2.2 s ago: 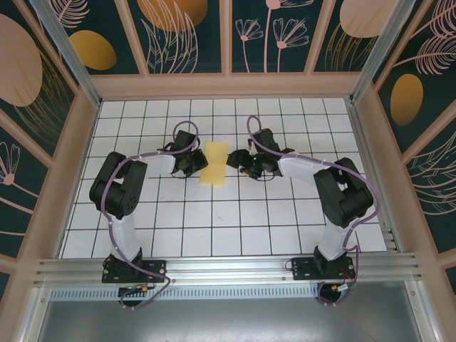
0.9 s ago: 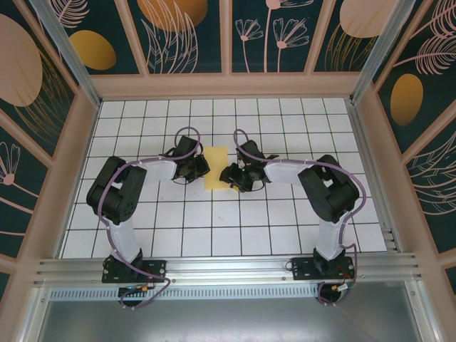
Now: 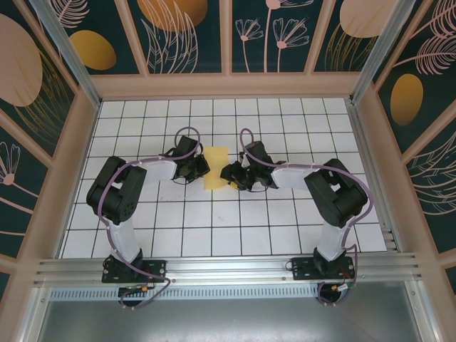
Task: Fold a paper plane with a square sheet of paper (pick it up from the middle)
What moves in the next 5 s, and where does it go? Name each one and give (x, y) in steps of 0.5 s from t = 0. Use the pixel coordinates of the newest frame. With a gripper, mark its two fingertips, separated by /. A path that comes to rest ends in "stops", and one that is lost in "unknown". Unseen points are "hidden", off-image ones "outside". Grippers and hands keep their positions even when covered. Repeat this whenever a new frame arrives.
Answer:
robot's left gripper: (205, 170)/(206, 170) (205, 171)/(207, 170) (211, 155)/(214, 153) (209, 163)/(211, 162) (208, 164)/(210, 164) (209, 163)/(210, 163) (205, 161)/(207, 160) stops
robot's right gripper: (221, 177)/(228, 182) (226, 178)/(226, 178) (232, 186)/(232, 186) (231, 182)/(231, 182) (222, 176)/(222, 176) (218, 174)/(218, 174) (217, 173)/(217, 173) (216, 173)/(216, 173) stops

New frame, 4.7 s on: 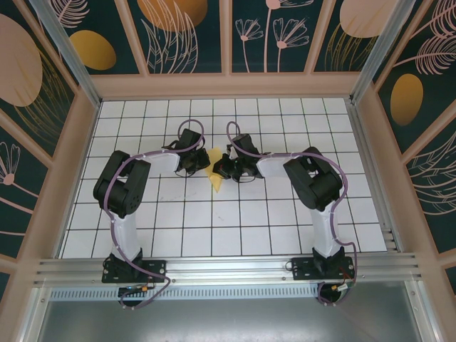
robot's left gripper: (205, 164)/(206, 163) (205, 163)/(206, 163) (205, 164)/(206, 163) (200, 161)/(204, 160) (193, 163)/(197, 161) (198, 167)/(200, 166) (209, 168)/(209, 168) (210, 172)/(210, 172) stops
robot's right gripper: (213, 172)/(213, 172) (214, 173)/(214, 173) (214, 173)/(214, 173) (214, 173)/(215, 173) (210, 170)/(215, 173) (214, 172)/(215, 173) (215, 173)/(215, 173) (215, 173)/(215, 173) (214, 173)/(214, 173) (215, 181)/(215, 181) (215, 184)/(215, 184)

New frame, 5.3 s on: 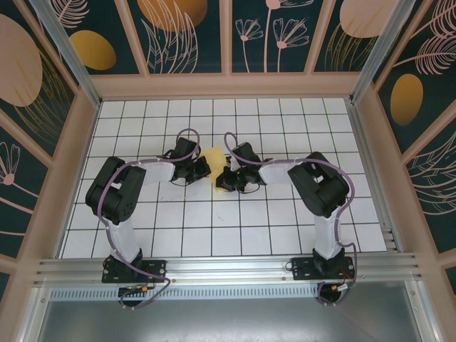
robot's right gripper: (216, 187)/(216, 187) (217, 188)/(217, 188) (217, 188)/(217, 188) (217, 181)/(217, 181) (221, 176)/(221, 176) (225, 170)/(225, 170) (225, 161)/(225, 161) (229, 162)/(229, 162) (226, 156)/(226, 156) (223, 166)/(223, 166) (225, 168)/(225, 168)

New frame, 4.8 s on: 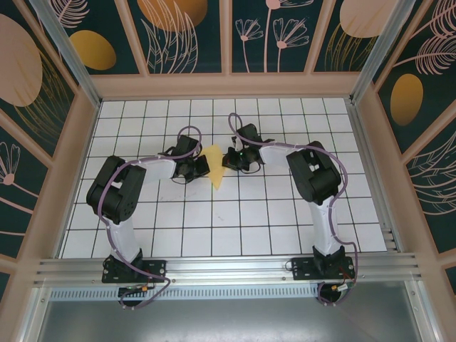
yellow sheet of paper: (214, 164) (214, 173) (214, 173) (214, 172) (214, 172) (213, 172) (213, 172) (213, 172) (212, 172) (212, 172) (229, 168)
robot's left gripper: (206, 171)/(206, 171) (210, 162)/(211, 162) (214, 187)/(214, 187) (211, 188)/(211, 188) (211, 188)/(211, 188) (211, 188)/(211, 188) (211, 188)/(211, 188) (211, 188)/(211, 188) (210, 191)/(211, 190) (209, 200)/(210, 199) (207, 188)/(212, 187)
robot's right gripper: (224, 166)/(224, 166) (222, 175)/(222, 175) (222, 175)/(222, 175) (220, 171)/(220, 171) (218, 180)/(218, 180) (219, 180)/(219, 180) (234, 165)/(234, 165) (218, 175)/(218, 175) (219, 175)/(219, 175) (220, 175)/(220, 175) (236, 173)/(236, 173)

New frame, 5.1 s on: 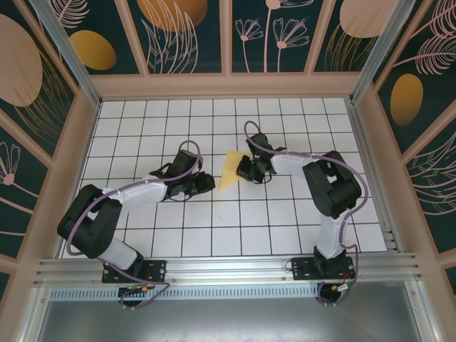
robot's left gripper: (209, 186)/(213, 185) (221, 175)/(224, 174) (228, 171)/(230, 171) (224, 174)/(225, 173) (223, 175)/(224, 175) (223, 175)/(224, 175) (222, 176)/(223, 175) (220, 175)/(223, 174) (205, 159)/(221, 157) (202, 164)/(221, 170) (212, 170)/(225, 180)
robot's right gripper: (240, 175)/(240, 175) (246, 164)/(254, 171) (246, 164)/(254, 171) (243, 168)/(251, 176) (239, 168)/(247, 175) (238, 167)/(245, 173) (234, 169)/(239, 172) (237, 172)/(237, 172) (244, 161)/(244, 161) (236, 167)/(236, 167) (234, 167)/(234, 167)

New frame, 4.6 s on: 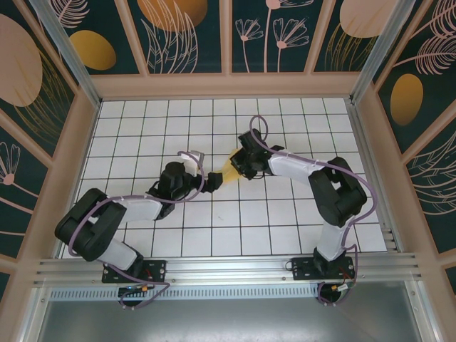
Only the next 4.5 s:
robot's left gripper: (203, 165)/(221, 172) (214, 171)/(225, 181) (220, 171)/(227, 177) (224, 173)/(227, 177) (225, 177)/(227, 178) (226, 177)/(227, 178) (226, 179)/(227, 179) (227, 178)/(228, 179) (226, 179)/(230, 180) (221, 169)/(227, 170)
robot's right gripper: (235, 167)/(235, 167) (234, 168)/(234, 168) (232, 170)/(232, 170) (230, 170)/(231, 171) (236, 161)/(243, 168) (241, 168)/(246, 172) (236, 169)/(242, 173) stops

